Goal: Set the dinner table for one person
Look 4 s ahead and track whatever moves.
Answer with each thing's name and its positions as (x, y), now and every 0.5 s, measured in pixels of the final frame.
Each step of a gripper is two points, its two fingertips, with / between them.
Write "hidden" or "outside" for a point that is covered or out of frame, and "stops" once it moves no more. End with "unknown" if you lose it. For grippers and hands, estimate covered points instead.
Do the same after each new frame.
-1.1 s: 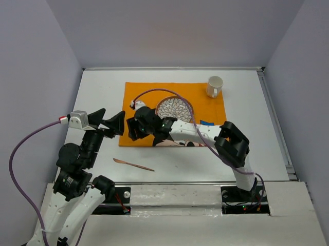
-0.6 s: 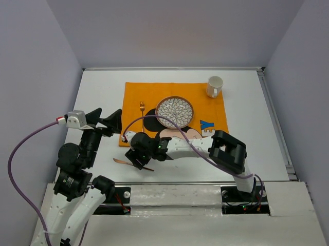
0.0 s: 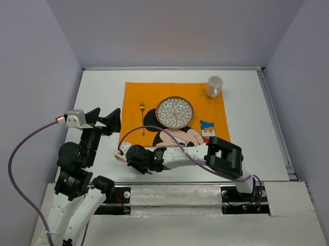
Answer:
copper knife: (133, 165) (142, 155) (189, 124) (202, 114) stops
robot's right gripper: (138, 168)/(138, 168) (147, 156)/(147, 156) (194, 115)/(194, 115) (205, 115)/(205, 115) (204, 115)/(204, 115) (201, 113)/(205, 113) (211, 94)/(228, 97) (237, 98)/(252, 102) (246, 105)/(261, 108)

